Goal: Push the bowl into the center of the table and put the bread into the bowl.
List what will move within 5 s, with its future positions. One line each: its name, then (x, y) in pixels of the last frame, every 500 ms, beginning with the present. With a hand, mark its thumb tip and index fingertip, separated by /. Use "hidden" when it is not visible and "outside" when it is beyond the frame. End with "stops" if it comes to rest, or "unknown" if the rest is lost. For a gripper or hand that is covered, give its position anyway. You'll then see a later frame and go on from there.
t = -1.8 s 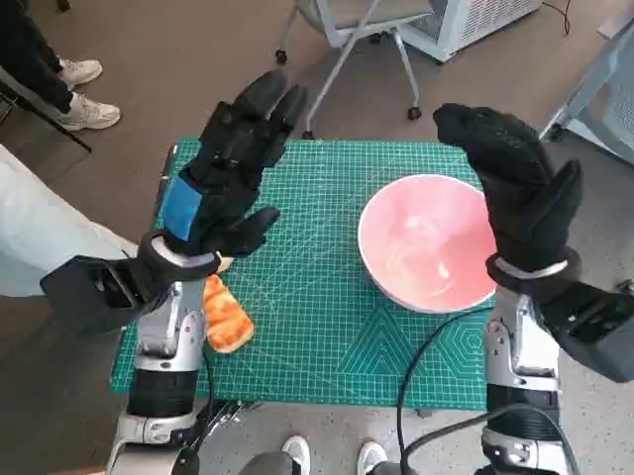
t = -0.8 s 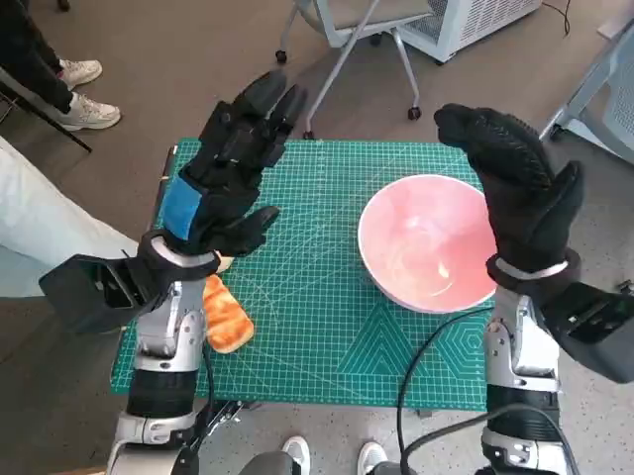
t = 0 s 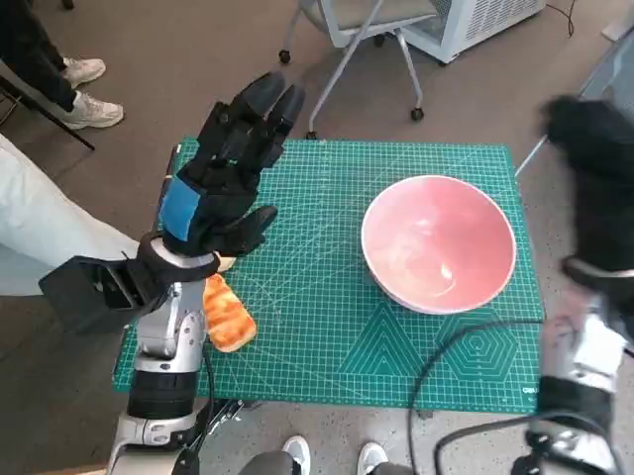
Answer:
pink bowl: (434, 243) (434, 243) (434, 243) (430, 243) (406, 242) (378, 242) (357, 242) (351, 242) stops
hand on the left: (273, 210)/(299, 89) (270, 209)/(295, 89) (266, 208)/(290, 89) (260, 209)/(284, 90) (249, 214)/(271, 94) (238, 221)/(257, 101) (235, 224)/(250, 104) (235, 225)/(249, 105) (240, 224)/(255, 103) (254, 214)/(272, 92) (268, 205)/(288, 81)
hand on the right: (632, 158)/(550, 104) (632, 168)/(576, 132) (620, 180)/(575, 159) (581, 193)/(531, 179) (534, 188)/(487, 178) (507, 178)/(458, 169) (487, 169)/(439, 161) (484, 164)/(434, 156) (500, 155)/(443, 143) (531, 143)/(441, 118) (562, 132)/(438, 93)

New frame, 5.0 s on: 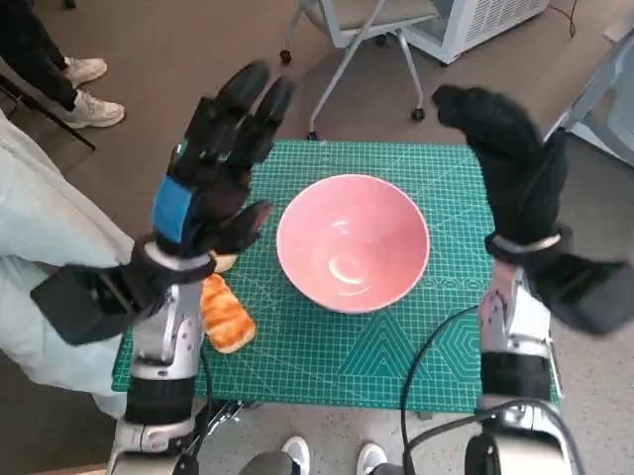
hand on the left: (268, 205)/(288, 81) (287, 201)/(314, 73) (289, 200)/(313, 71) (253, 222)/(272, 91) (198, 269)/(236, 154) (172, 316)/(245, 220) (176, 334)/(250, 255) (180, 349)/(255, 286) (193, 350)/(261, 299) (211, 343)/(271, 304) (212, 333)/(260, 311)
hand on the right: (562, 132)/(438, 93) (545, 149)/(424, 110) (538, 152)/(414, 113) (535, 153)/(411, 113) (532, 150)/(415, 114) (531, 147)/(415, 112) (533, 147)/(414, 112) (536, 147)/(414, 112) (539, 149)/(418, 113) stops

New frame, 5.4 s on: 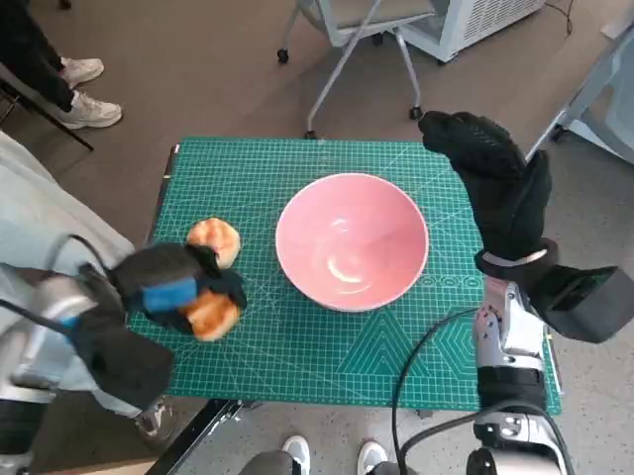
long striped bread roll: (201, 300) (193, 242) (246, 215) (309, 215) (325, 219) (342, 224) (350, 232) (355, 242) stops
hand on the left: (191, 331)/(244, 304) (186, 281)/(243, 241) (235, 254)/(299, 217) (290, 247)/(360, 221) (307, 247)/(374, 219) (323, 247)/(389, 217) (300, 246)/(370, 199) (267, 244)/(341, 178) (221, 246)/(288, 165) (190, 250)/(246, 165) (191, 253)/(246, 175)
hand on the right: (542, 151)/(423, 118) (544, 154)/(426, 119) (545, 155)/(427, 120) (547, 156)/(430, 121) (553, 158)/(435, 122) stops

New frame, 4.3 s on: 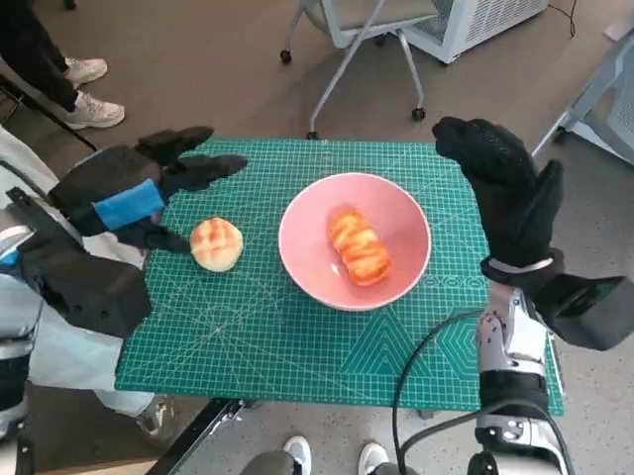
round bread bun: (212, 244) (212, 244) (212, 244) (212, 244) (212, 244) (212, 244) (215, 246) (214, 246) (210, 236) (224, 200) (267, 200)
hand on the left: (189, 248)/(246, 161) (191, 251)/(246, 171) (192, 254)/(246, 181) (193, 257)/(246, 191) (196, 259)/(245, 198) (203, 263)/(246, 209) (211, 266)/(245, 227) (212, 264)/(242, 237) (205, 253)/(239, 229) (210, 219)/(254, 188) (249, 216)/(299, 186)

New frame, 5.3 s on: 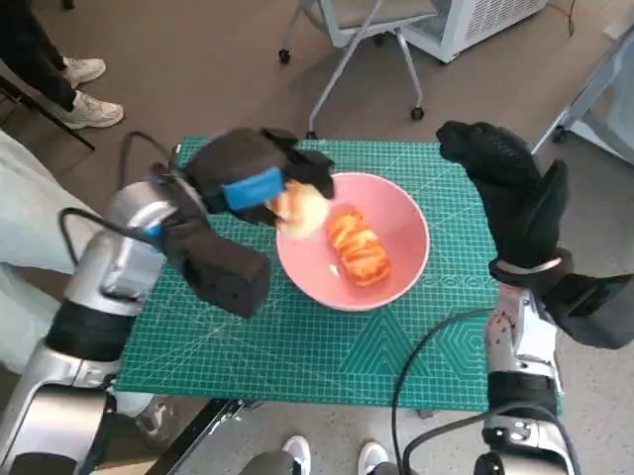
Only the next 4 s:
round bread bun: (298, 208) (320, 216) (341, 224) (350, 229) (356, 234) (332, 257) (327, 261) stops
hand on the left: (279, 222)/(331, 194) (299, 230)/(354, 199) (318, 239)/(377, 205) (323, 238)/(382, 193) (325, 236)/(383, 177) (317, 221)/(364, 136) (313, 202)/(335, 89) (305, 189)/(310, 59) (297, 186)/(301, 58)
hand on the right: (561, 162)/(442, 129) (565, 164)/(446, 130) (570, 166)/(450, 131) (571, 166)/(451, 131) (573, 165)/(452, 130) (575, 161)/(449, 124) (581, 158)/(450, 117) (590, 153)/(451, 106) (597, 147)/(451, 96)

